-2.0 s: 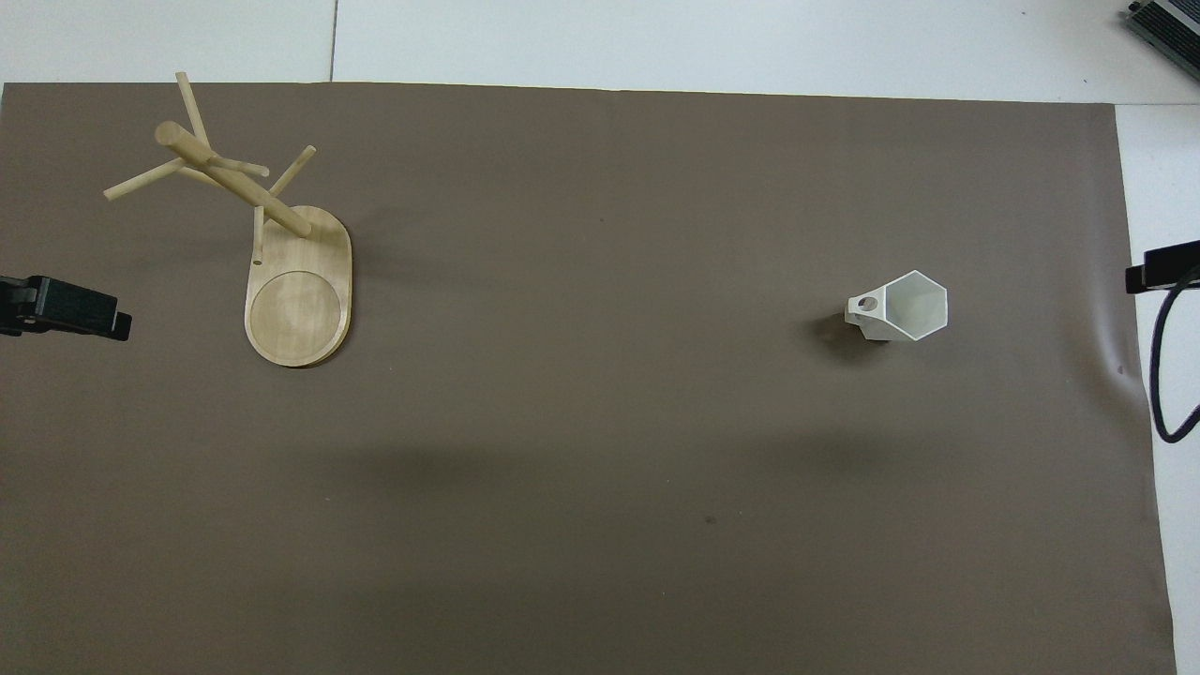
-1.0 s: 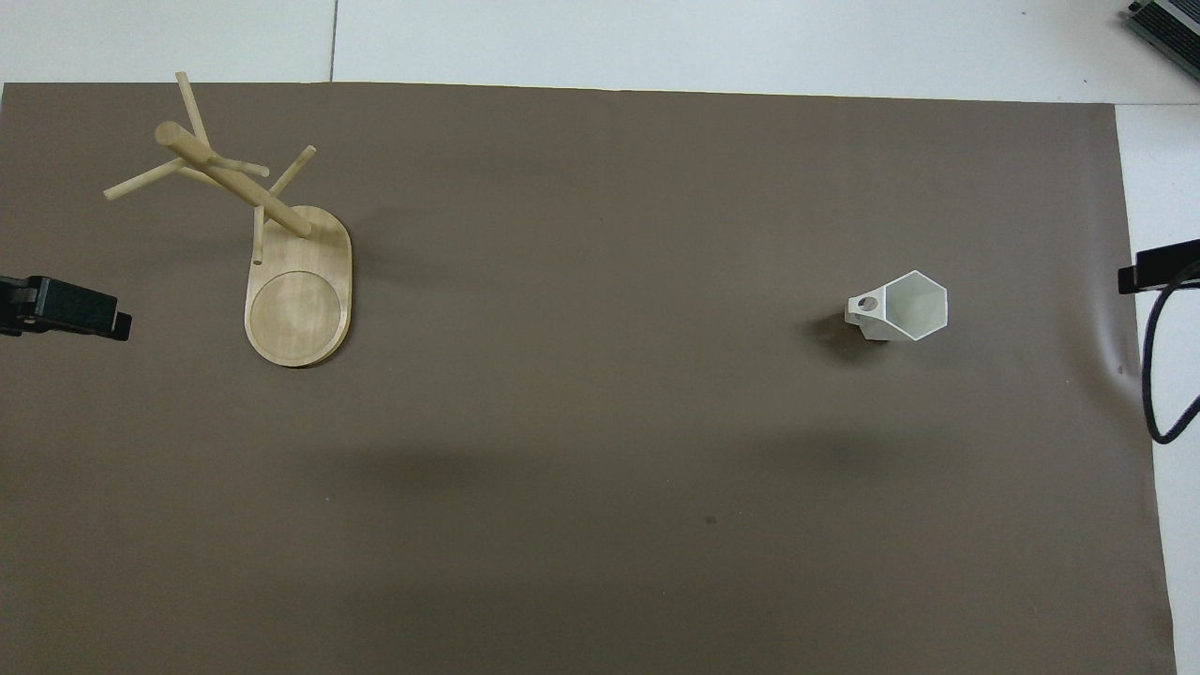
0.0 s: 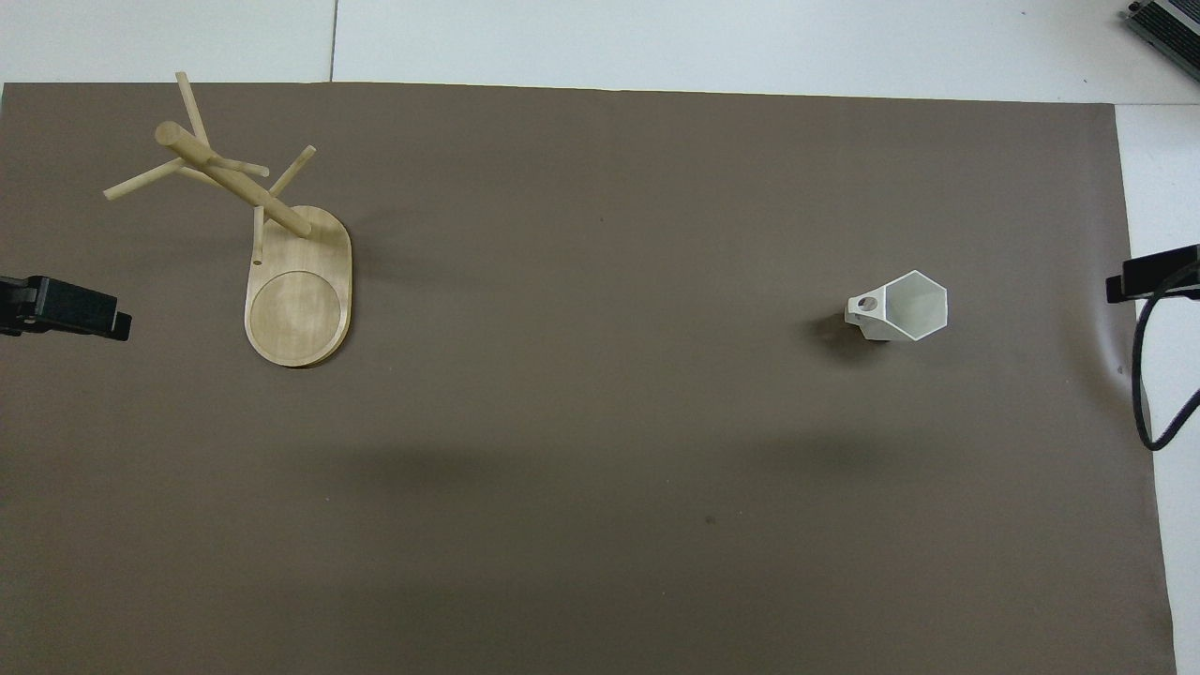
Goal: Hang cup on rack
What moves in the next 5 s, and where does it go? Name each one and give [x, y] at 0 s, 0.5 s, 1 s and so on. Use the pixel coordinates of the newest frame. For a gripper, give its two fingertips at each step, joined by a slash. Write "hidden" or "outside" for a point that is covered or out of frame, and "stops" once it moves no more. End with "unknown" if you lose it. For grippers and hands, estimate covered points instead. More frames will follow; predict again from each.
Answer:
white hexagonal cup: [900, 308] [900, 308] [900, 308] [900, 308] [900, 308] [900, 308] [899, 308] [893, 305] [880, 305] [836, 285] [752, 259]
robot's right gripper: outside/[1117, 290] outside/[1103, 296] [1146, 289]/[1053, 288] [1035, 284]/[958, 286] [994, 281]/[924, 283] [980, 302]/[912, 299] [961, 305]/[913, 298] [926, 302]/[918, 300] [921, 304]/[918, 303] [908, 281]/[905, 280] [818, 254]/[816, 253]

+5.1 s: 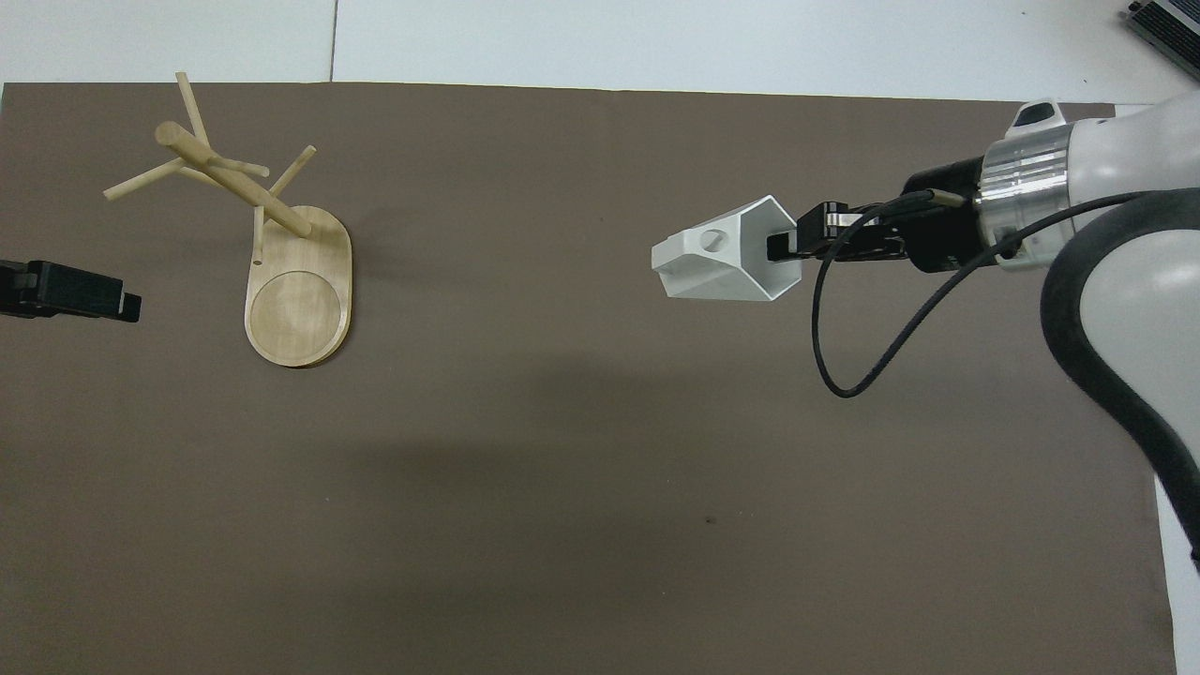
white hexagonal cup: [731, 253] [597, 263] [544, 278] [452, 290] [427, 308] [416, 319] [420, 316] [423, 316] [425, 316] [424, 310] [410, 305]
robot's left gripper: [119, 305]/[20, 302] [152, 291]/[53, 282] [216, 296]/[123, 262] [235, 334]/[182, 252] [268, 388]/[252, 290] [330, 399]/[319, 296] [381, 390]/[365, 286] [392, 370]/[376, 290] [392, 370]/[377, 292] [396, 369]/[377, 298] [367, 353]/[334, 291]
robot's right gripper: [782, 250]/[779, 249] [644, 262]/[642, 261] [542, 283]/[540, 282] [486, 308]/[484, 307] [481, 313]/[479, 312] [472, 320]/[469, 319] [474, 318]/[471, 317] [475, 319]/[473, 318] [476, 319]/[473, 318] [506, 320]/[455, 297] [520, 317]/[455, 286]

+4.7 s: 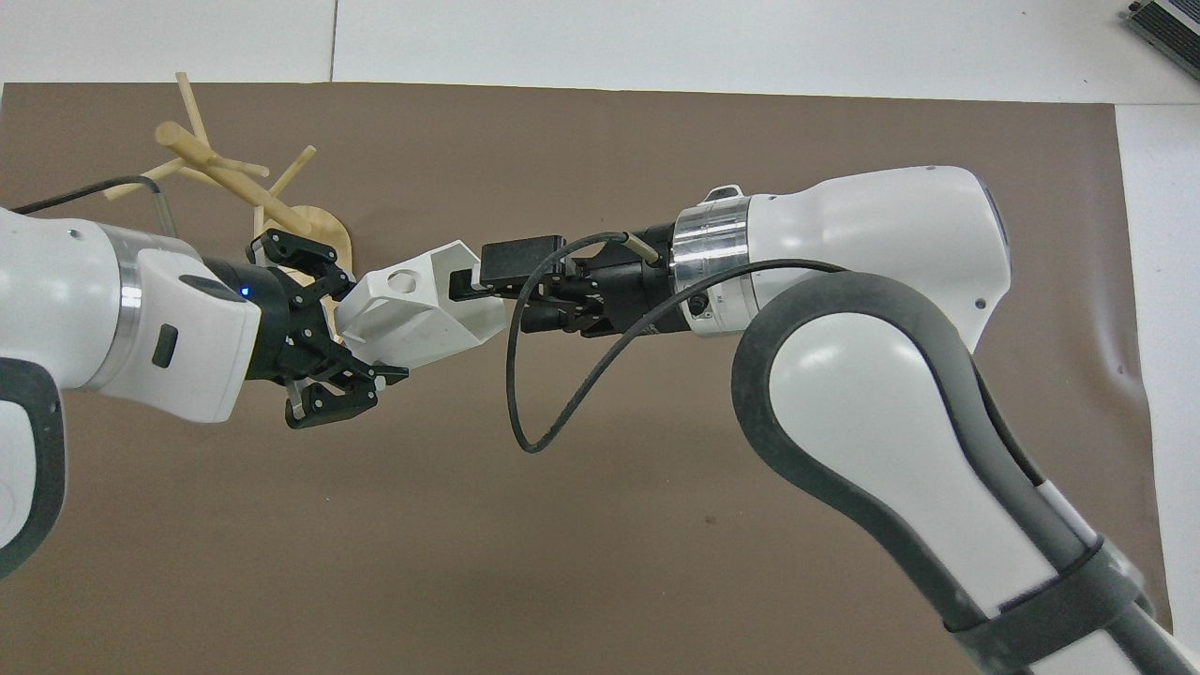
white hexagonal cup: [422, 308] [402, 303] [340, 243] [316, 213] [293, 189] [278, 188] [257, 186] [255, 192] [265, 187] stops
robot's left gripper: [392, 367]/[371, 297] [358, 346]/[315, 295] [351, 295]/[299, 267] [348, 250]/[293, 243] [324, 229]/[270, 235] [316, 222]/[264, 238] [295, 220]/[243, 235] [285, 231]/[234, 237] [285, 231]/[225, 236] [229, 248]/[152, 253] [138, 264]/[38, 258]
robot's right gripper: [519, 318]/[455, 288] [529, 313]/[463, 285] [657, 252]/[586, 245] [824, 212]/[748, 217] [962, 230]/[884, 236] [1012, 245]/[929, 251] [1070, 278]/[981, 281] [1118, 309]/[1022, 311] [1140, 335]/[1040, 337] [1159, 338]/[1058, 338] [1190, 330]/[1088, 325]

